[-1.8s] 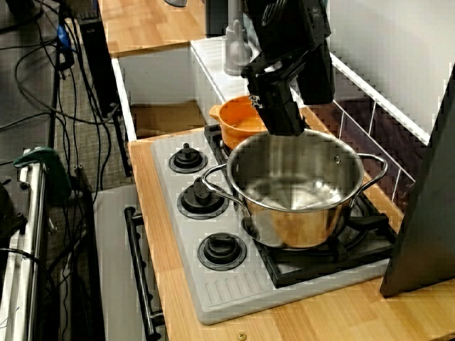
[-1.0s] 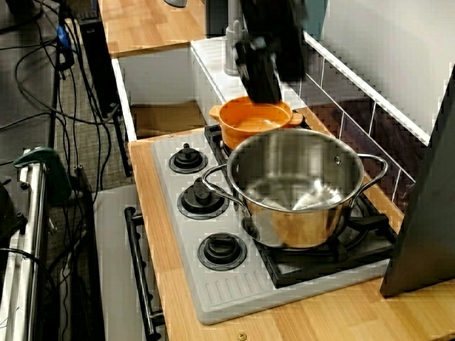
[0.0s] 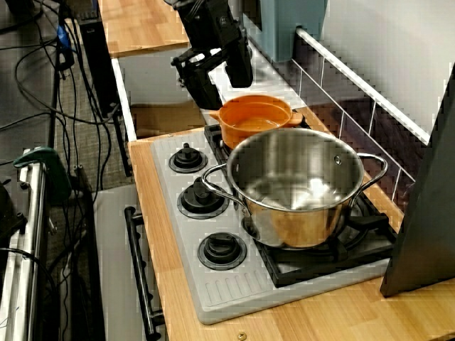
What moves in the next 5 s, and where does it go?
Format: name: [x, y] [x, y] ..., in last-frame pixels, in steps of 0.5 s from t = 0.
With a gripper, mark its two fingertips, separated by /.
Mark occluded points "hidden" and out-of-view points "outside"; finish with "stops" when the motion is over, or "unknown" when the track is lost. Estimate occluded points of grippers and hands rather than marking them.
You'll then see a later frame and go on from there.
orange pot: [256, 122] [257, 118] [260, 117] [265, 119] [265, 119] [265, 119] [261, 120] [256, 112] [251, 72] [259, 29] hidden
black robot gripper: [211, 108]/[242, 86] [221, 121]/[248, 99] [225, 127]/[250, 106] [222, 122]/[249, 101] [223, 129]/[249, 107] [221, 141]/[246, 119] [225, 141]/[241, 126] [231, 129]/[240, 118] [225, 86]/[233, 73] [229, 44]/[239, 30] outside

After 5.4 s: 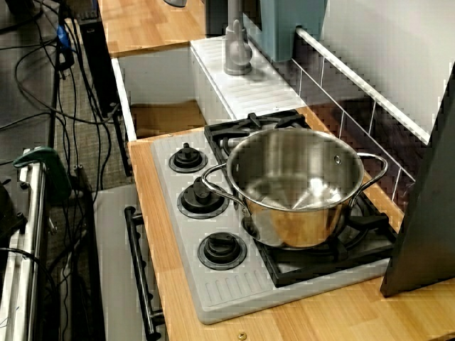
orange pot: hidden [282, 1] [293, 7] [300, 17] [292, 32] [279, 39] [281, 43] [279, 44] [278, 50] [278, 55] [285, 45]
black robot gripper: outside [245, 6]/[252, 1] [253, 24]/[262, 10] [258, 43]/[272, 27] [251, 68]/[265, 55] [243, 82]/[255, 70] [247, 90]/[258, 78] [252, 94]/[262, 82] [254, 104]/[264, 92] [254, 110]/[264, 98] [254, 94]/[265, 81]

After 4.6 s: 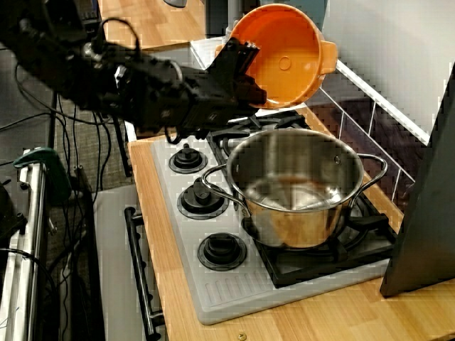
orange pot: [278, 56] [286, 43] [290, 33] [290, 26] [287, 27] [282, 31] [274, 49] [256, 82] [253, 87] [258, 88] [254, 99]
black robot gripper: [255, 111]/[264, 99] [254, 90]/[265, 77] [253, 69]/[265, 54] [252, 56]/[264, 39] [247, 50]/[259, 33] [241, 48]/[254, 34] [236, 67]/[249, 54] [221, 98]/[232, 86] [218, 102]/[229, 91] [221, 97]/[233, 89] [215, 104]/[227, 98]

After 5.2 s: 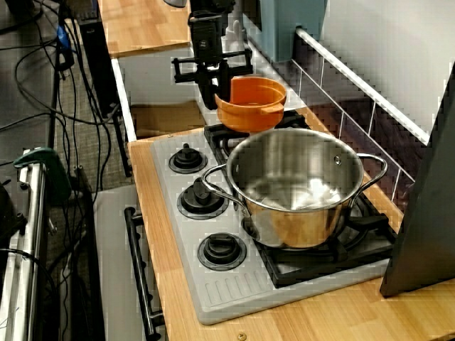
orange pot: [251, 104] [256, 105] [261, 110] [264, 114] [264, 114] [264, 114] [264, 114] [266, 112] [268, 108] [268, 86] [264, 91]
black robot gripper: [211, 108]/[224, 102] [215, 113]/[228, 107] [212, 116]/[239, 109] [207, 117]/[248, 110] [209, 115]/[251, 107] [217, 122]/[261, 113] [220, 136]/[264, 126] [229, 136]/[253, 129] [232, 135]/[243, 130] [226, 99]/[240, 97] [221, 94]/[235, 94]

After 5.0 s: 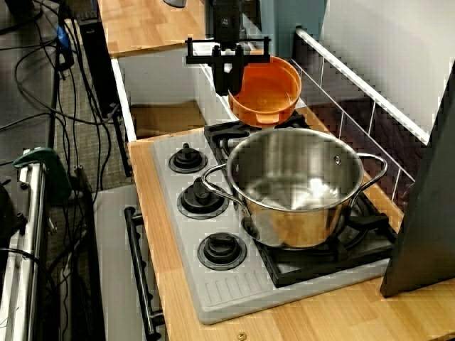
orange pot: [264, 91] [263, 95] [255, 106] [247, 117] stops
black robot gripper: [221, 94]/[235, 94] [219, 97]/[232, 97] [213, 101]/[240, 102] [207, 104]/[247, 107] [205, 109]/[247, 112] [207, 97]/[251, 97] [226, 96]/[270, 91] [249, 104]/[293, 94] [257, 112]/[301, 101] [254, 122]/[297, 114] [253, 127]/[296, 120]

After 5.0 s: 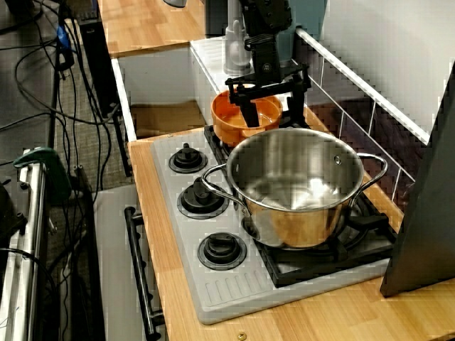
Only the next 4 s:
orange pot: [247, 117] [239, 118] [232, 119] [225, 115] [225, 96] [231, 79] [240, 99] [247, 120] [250, 124]
black robot gripper: [253, 127]/[296, 120] [265, 124]/[284, 121] [262, 118]/[275, 116] [255, 109]/[267, 107] [255, 87]/[268, 86] [260, 69]/[274, 67] [270, 90]/[283, 89] [274, 115]/[290, 114] [263, 114]/[296, 109]

